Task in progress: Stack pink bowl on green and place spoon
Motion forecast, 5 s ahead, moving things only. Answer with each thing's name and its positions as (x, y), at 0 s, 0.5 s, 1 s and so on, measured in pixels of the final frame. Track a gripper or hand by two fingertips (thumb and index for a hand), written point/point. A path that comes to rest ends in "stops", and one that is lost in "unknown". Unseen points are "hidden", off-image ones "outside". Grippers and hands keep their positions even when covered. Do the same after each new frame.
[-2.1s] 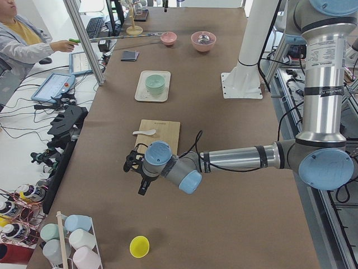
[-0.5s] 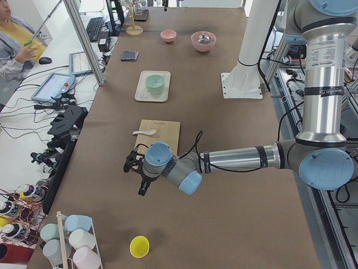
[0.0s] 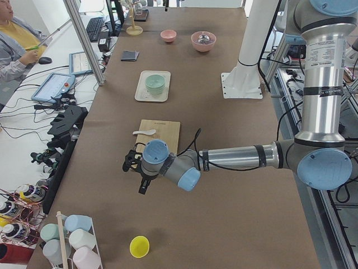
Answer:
small pink bowl: (168, 36) (168, 36) (168, 36) (168, 36) (168, 36) (168, 37) (168, 37) (164, 42) (160, 48) (156, 53) (155, 64)
person's hand: (35, 51)/(39, 53) (36, 54)/(39, 56) (38, 53)/(42, 53) (39, 52)/(45, 49) stops
robot's left gripper: (143, 189)/(150, 171) (146, 179)/(152, 161) (147, 180)/(154, 162) (148, 181)/(155, 163) (149, 181)/(155, 163) (149, 181)/(155, 163) (149, 180)/(155, 162) (147, 170)/(151, 152) (144, 147)/(147, 131) (139, 137)/(142, 124) (136, 136)/(140, 125)
robot's right gripper: (165, 9)/(162, 4) (165, 8)/(163, 3) (166, 8)/(165, 3) (167, 14)/(165, 10) (167, 25)/(165, 21) (168, 31)/(167, 27) (168, 32)/(168, 30) (163, 31)/(163, 31) (156, 35)/(156, 35) (158, 49)/(158, 48) (158, 62)/(158, 62)

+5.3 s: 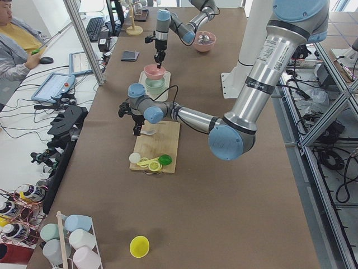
small pink bowl: (154, 72) (154, 76) (154, 79) stops
white spoon: (145, 132) (145, 132) (145, 132) (146, 132) (146, 131) (146, 131) (146, 131) (146, 130) (145, 130) (145, 126) (144, 112)
robot's left gripper: (138, 135)/(142, 125) (140, 137)/(143, 127) (141, 135)/(143, 130) (143, 131)/(143, 130) (141, 124)/(141, 124) (140, 123)/(141, 123) (140, 132)/(142, 126) (141, 133)/(145, 123) (142, 134)/(145, 127) (142, 130)/(143, 128) (141, 122)/(142, 120)
robot's right gripper: (158, 68)/(158, 67) (157, 72)/(157, 72) (156, 73)/(158, 72) (150, 61)/(156, 58) (150, 51)/(156, 49) (152, 44)/(157, 42) (152, 37)/(157, 35) (155, 35)/(159, 33) (158, 32)/(161, 29) (158, 31)/(161, 28) (157, 28)/(161, 26)

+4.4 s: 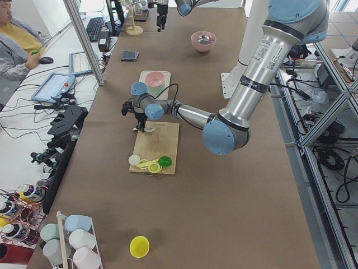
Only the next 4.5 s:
white spoon: (145, 129) (144, 115) (143, 101) (146, 90) (149, 81) hidden hidden hidden (149, 82) (149, 82)
robot's left gripper: (142, 131)/(143, 128) (141, 126)/(142, 124) (141, 100)/(142, 98) (150, 79)/(150, 76) (149, 81)/(149, 72) (138, 101)/(142, 90) (127, 140)/(135, 127) (128, 172)/(137, 156) (141, 192)/(150, 174) (147, 198)/(157, 180)
robot's right gripper: (158, 31)/(161, 28) (158, 29)/(161, 27) (158, 22)/(161, 20) (160, 20)/(163, 17) (160, 19)/(163, 16) (161, 15)/(163, 13) (164, 9)/(165, 5) (169, 2)/outside stops

